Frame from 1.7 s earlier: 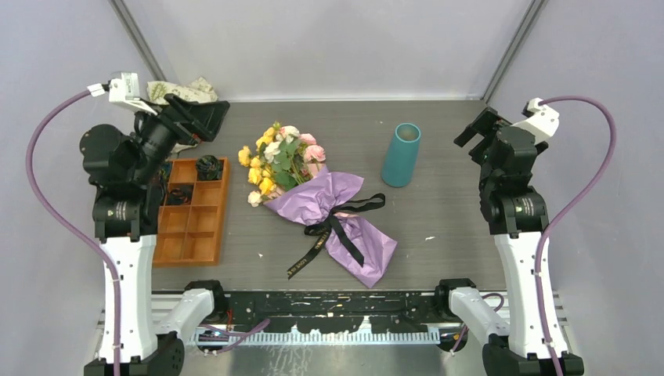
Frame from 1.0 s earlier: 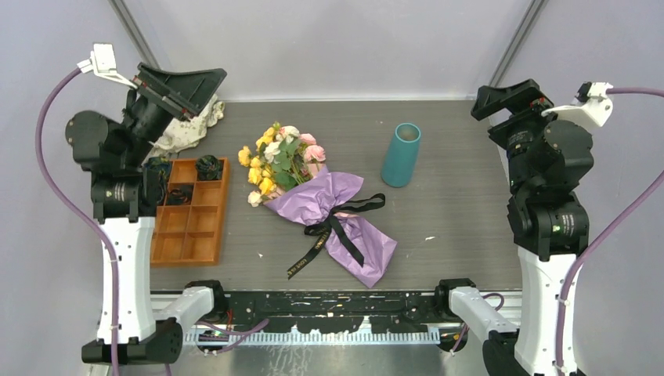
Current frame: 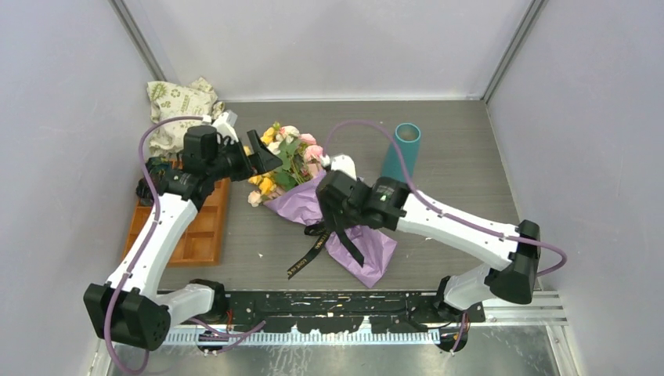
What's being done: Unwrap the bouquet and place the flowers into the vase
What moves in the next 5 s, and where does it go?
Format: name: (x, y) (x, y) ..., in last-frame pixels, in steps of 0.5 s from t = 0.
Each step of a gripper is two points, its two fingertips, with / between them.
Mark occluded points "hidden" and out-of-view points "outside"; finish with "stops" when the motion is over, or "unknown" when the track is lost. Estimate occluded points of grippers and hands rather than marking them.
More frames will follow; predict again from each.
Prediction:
black ribbon with gold lettering: (335, 226) (335, 227) (335, 227) (336, 226) (341, 216) (346, 207) (347, 213) stops
robot's left gripper: (259, 168)/(282, 161) (293, 192)/(312, 191) (299, 198)/(316, 196) (298, 203)/(314, 200) (303, 201)/(317, 199) (304, 199)/(318, 197) (295, 201)/(312, 203) (297, 225)/(315, 234) (308, 239)/(326, 249) (320, 239)/(330, 246) (319, 235)/(319, 235)
robot's right gripper: (330, 221)/(351, 213) (332, 240)/(348, 234) (335, 231)/(348, 225) (341, 225)/(341, 225) (339, 189)/(339, 189) (394, 148)/(395, 148) (430, 143)/(432, 143) (425, 144)/(426, 144) (422, 147)/(424, 147) (418, 150)/(421, 150) (420, 154)/(423, 154)

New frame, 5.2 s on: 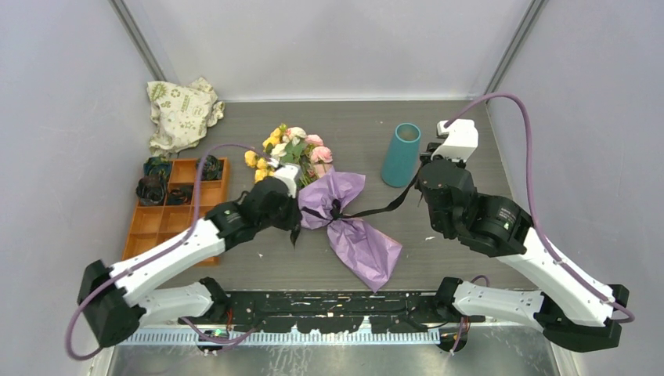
bunch of yellow and pink flowers: (288, 162) (288, 162) (288, 162) (289, 161) (290, 158) (290, 153) (287, 149) stops
purple and pink wrapping paper: (341, 226) (341, 226) (335, 230) (336, 229) (341, 226) (342, 221) (338, 215) stops
black ribbon with gold lettering: (352, 212) (338, 213) (343, 222) (346, 227) (337, 227) (332, 223) stops
robot's left gripper: (301, 216)/(301, 216) (244, 209)/(244, 209) (217, 211)/(242, 205) (284, 209)/(303, 209) (304, 219)/(322, 219) (303, 211)/(318, 208) (297, 207)/(312, 204) stops
robot's right gripper: (428, 155)/(431, 156) (441, 155)/(444, 156) (447, 155)/(476, 163) (365, 182)/(390, 183) (354, 224)/(365, 223) (369, 245)/(378, 245) (372, 231)/(385, 231) (336, 208)/(346, 207) (319, 198)/(328, 198) (323, 200)/(332, 199) (326, 201)/(327, 201)

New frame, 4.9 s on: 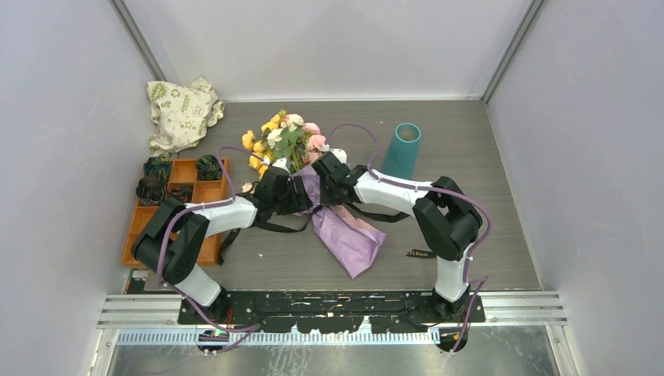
bunch of yellow and pink flowers: (285, 149) (284, 146) (297, 143) (299, 142) (299, 142) (298, 143) (298, 142) stops
purple and pink wrapping paper: (335, 214) (334, 211) (339, 211) (340, 210) (336, 214) (329, 221) (331, 221) (333, 221) (333, 220) (330, 221) (324, 222)
robot's left gripper: (295, 206)/(309, 203) (295, 204)/(310, 201) (303, 203)/(316, 200) (304, 203)/(316, 200) (296, 202)/(309, 199) (292, 213)/(307, 212) (309, 216)/(324, 220) (304, 207)/(321, 212) (309, 204)/(325, 207) (317, 208)/(318, 208) (305, 205)/(306, 205)
robot's right gripper: (325, 201)/(327, 201) (330, 196)/(330, 196) (340, 196)/(341, 196) (359, 198)/(361, 198) (361, 201)/(370, 202) (339, 200)/(351, 201) (340, 217)/(352, 219) (342, 221)/(353, 222) (342, 225)/(352, 226) (344, 226)/(351, 227) (349, 226)/(352, 227)

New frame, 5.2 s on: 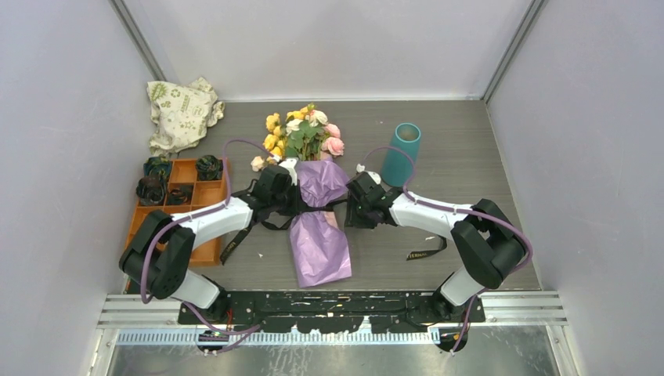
purple and pink wrapping paper: (321, 222) (320, 222) (319, 223) (317, 224) (318, 225) (322, 223) (322, 220) (322, 217) (322, 214) (328, 215) (333, 216)
teal vase: (402, 155) (402, 155) (402, 155) (402, 155) (402, 155) (402, 155) (403, 154) (404, 153) (405, 152) (429, 151) (446, 157)
robot's left gripper: (304, 208)/(305, 208) (305, 209)/(306, 209) (305, 208)/(306, 208) (305, 208)/(305, 208) (303, 212)/(304, 212) (304, 213)/(305, 213) (302, 213)/(303, 213) (300, 206)/(301, 206) (297, 207)/(298, 207) (287, 206)/(292, 206) (305, 204)/(312, 204)
robot's right gripper: (346, 224)/(356, 225) (317, 200)/(326, 201) (314, 207)/(323, 209) (314, 209)/(326, 212) (319, 206)/(331, 210) (319, 203)/(330, 207) (324, 205)/(325, 205) (331, 200)/(332, 200) (335, 199)/(336, 199) (357, 198)/(366, 203) (354, 186)/(367, 192)

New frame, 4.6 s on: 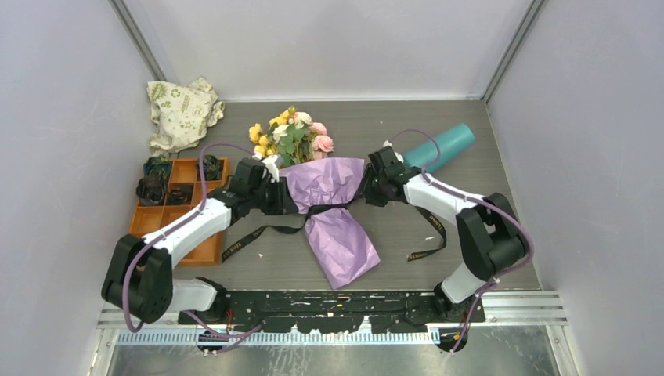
purple and pink wrapping paper: (331, 216) (334, 216) (341, 215) (344, 214) (344, 215) (343, 217) (341, 219) (341, 215) (342, 207) stops
black ribbon with gold lettering: (334, 218) (335, 218) (336, 216) (338, 216) (338, 216) (338, 216) (337, 217) (342, 213) (347, 205) (335, 199) (308, 194)
teal vase: (438, 151) (449, 159) (459, 167) (465, 172) (468, 175) stops
robot's left gripper: (292, 209)/(298, 209) (309, 203)/(316, 203) (319, 206)/(326, 206) (328, 214)/(329, 214) (324, 205)/(325, 205) (324, 205)/(324, 205) (324, 206)/(324, 206) (315, 211)/(315, 211) (297, 213)/(297, 213) (264, 199)/(264, 199) (219, 180)/(220, 180)
robot's right gripper: (356, 196)/(367, 201) (355, 188)/(368, 194) (357, 189)/(371, 195) (355, 196)/(368, 202) (343, 195)/(355, 200) (330, 198)/(343, 203) (324, 202)/(336, 208) (331, 191)/(343, 198) (341, 176)/(353, 184) (366, 164)/(377, 172) (384, 154)/(395, 162)

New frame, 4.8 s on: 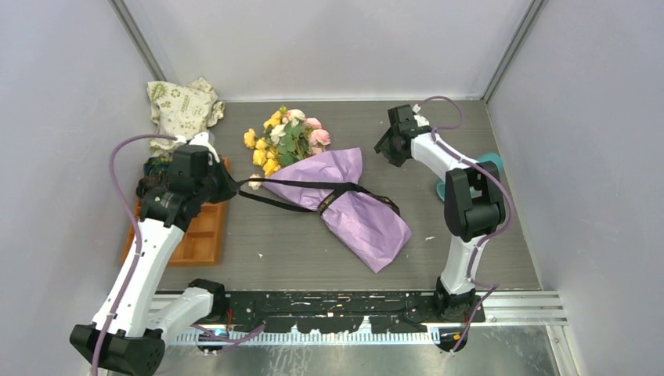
bunch of yellow and pink flowers: (286, 142) (286, 142) (286, 142) (286, 142) (286, 142) (286, 144) (284, 149) (284, 154) (284, 157) (285, 160) (286, 164)
purple and pink wrapping paper: (341, 207) (341, 207) (341, 207) (341, 207) (340, 206) (325, 210) (295, 221) (279, 231) (274, 239) (276, 244) (276, 245)
black ribbon with gold lettering: (320, 195) (285, 193) (262, 197) (256, 211) (256, 211) (251, 214) (244, 219) (252, 217) hidden hidden hidden
robot's left gripper: (237, 186)/(238, 186) (186, 167)/(187, 166) (170, 188)/(180, 181) (208, 200)/(222, 186) (214, 195)/(227, 182) (212, 187)/(224, 174) (198, 177)/(212, 163) (205, 173)/(218, 160) (243, 209)/(254, 200) (248, 236)/(258, 230) (248, 239)/(258, 232)
robot's right gripper: (380, 152)/(391, 161) (380, 151)/(392, 159) (354, 161)/(368, 167) (369, 193)/(385, 197) (377, 204)/(383, 205) (335, 187)/(335, 187) (271, 267)/(271, 267) (276, 284)/(292, 271) (313, 226)/(339, 219) (309, 232)/(333, 226) (297, 236)/(319, 231)

